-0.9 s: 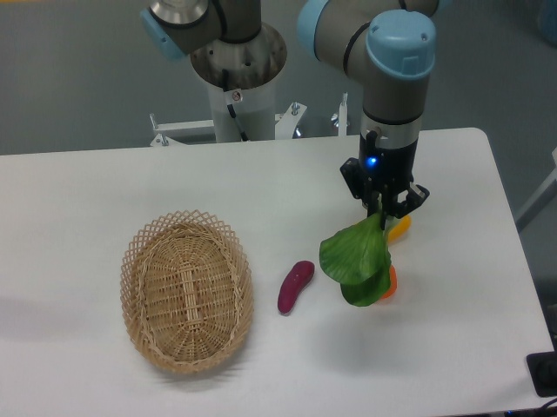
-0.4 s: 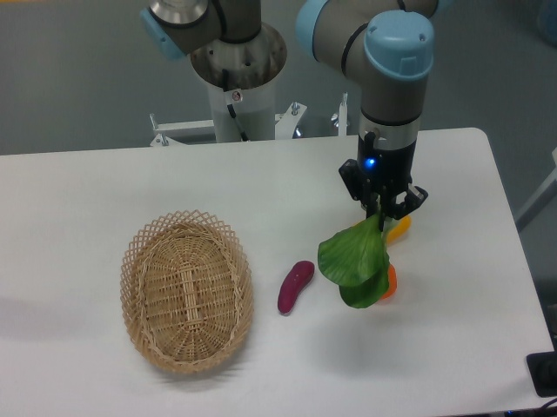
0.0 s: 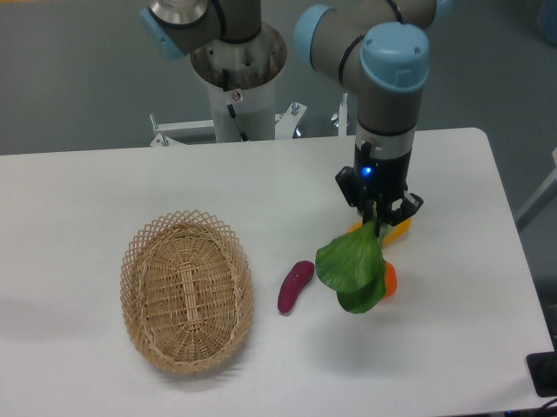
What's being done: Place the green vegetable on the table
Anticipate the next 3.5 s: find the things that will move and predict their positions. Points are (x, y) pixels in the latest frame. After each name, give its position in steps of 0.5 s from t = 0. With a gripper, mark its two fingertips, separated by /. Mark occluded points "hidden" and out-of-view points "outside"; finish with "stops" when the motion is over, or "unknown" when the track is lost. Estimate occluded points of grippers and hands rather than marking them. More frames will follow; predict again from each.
green leafy bok choy: (354, 265) (355, 317) (334, 354) stops
gripper: (376, 230)/(363, 224) (374, 285)/(361, 279) (357, 319)/(344, 313) (352, 323)/(328, 309) (375, 317)/(329, 300) (405, 282)/(354, 267) (425, 208)/(377, 187) (448, 181)/(401, 160)

